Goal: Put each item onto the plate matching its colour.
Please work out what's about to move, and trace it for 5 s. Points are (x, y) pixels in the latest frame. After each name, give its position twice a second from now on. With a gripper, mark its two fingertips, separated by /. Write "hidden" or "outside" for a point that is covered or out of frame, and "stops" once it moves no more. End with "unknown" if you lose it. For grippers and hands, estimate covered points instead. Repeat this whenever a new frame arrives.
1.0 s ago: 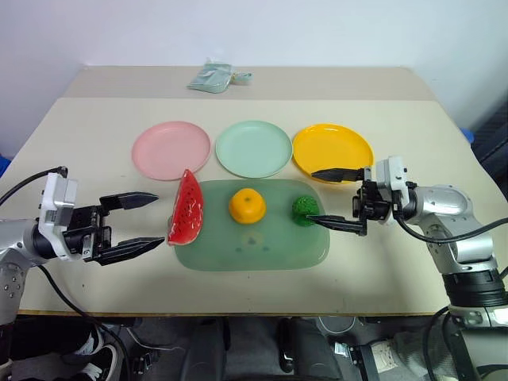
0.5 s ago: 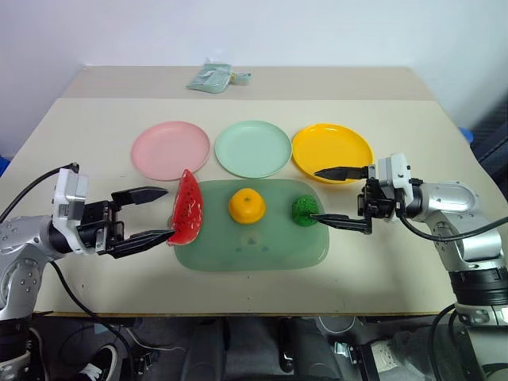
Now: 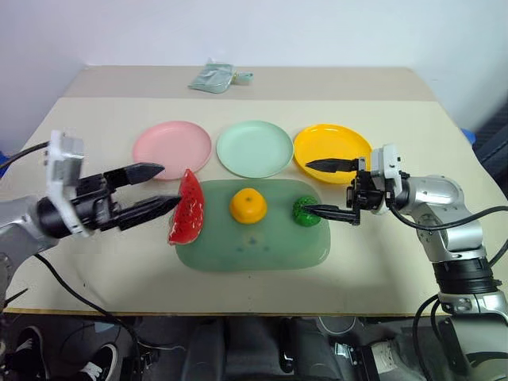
red watermelon slice: (187, 209) (187, 209) (187, 209) (188, 208) (190, 207) (182, 173) (170, 131) (171, 127) (173, 134) (170, 137) (168, 137)
left gripper: (165, 167)/(182, 198) (160, 162)/(197, 176) (169, 185)/(204, 191) (174, 195)/(203, 199) (182, 194)/(196, 198) (173, 163)/(187, 166) (162, 124)/(175, 125) (165, 105)/(183, 110) (170, 84)/(201, 98) (191, 115)/(214, 143) (188, 145)/(204, 179)
right gripper: (305, 164)/(301, 207) (304, 166)/(299, 207) (306, 168)/(301, 209) (307, 169)/(302, 210) (308, 168)/(302, 209) (307, 161)/(298, 200) (305, 151)/(294, 189) (311, 141)/(295, 178) (313, 140)/(297, 176) (298, 144)/(282, 181) (270, 155)/(257, 192)

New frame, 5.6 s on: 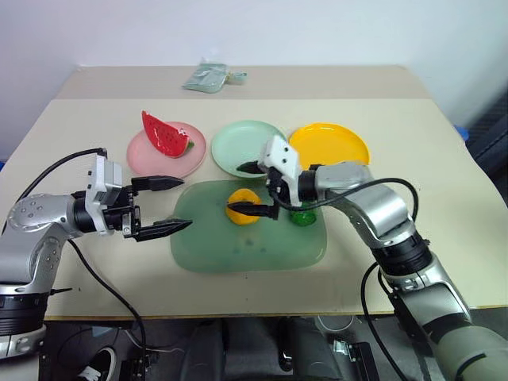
orange fruit: (248, 206) (244, 207) (253, 194) (301, 141) (330, 146) stops
bumpy green lime: (305, 210) (305, 210) (305, 210) (305, 210) (305, 210) (305, 210) (304, 210) (298, 197) (272, 136) (252, 155) (246, 155)
left gripper: (184, 181)/(193, 221) (181, 187)/(189, 229) (184, 182)/(194, 224) (190, 165)/(205, 203) (198, 165)/(213, 202) (201, 174)/(211, 215) (204, 184)/(211, 226) (201, 182)/(210, 222) (190, 164)/(210, 195) (190, 161)/(214, 189) (187, 169)/(204, 201)
right gripper: (237, 168)/(226, 206) (240, 189)/(232, 221) (256, 178)/(245, 204) (304, 127)/(288, 147) (320, 136)/(307, 156) (309, 150)/(295, 180) (304, 188)/(297, 221) (298, 181)/(290, 211) (275, 123)/(258, 145) (255, 140)/(236, 154) (286, 158)/(273, 191)

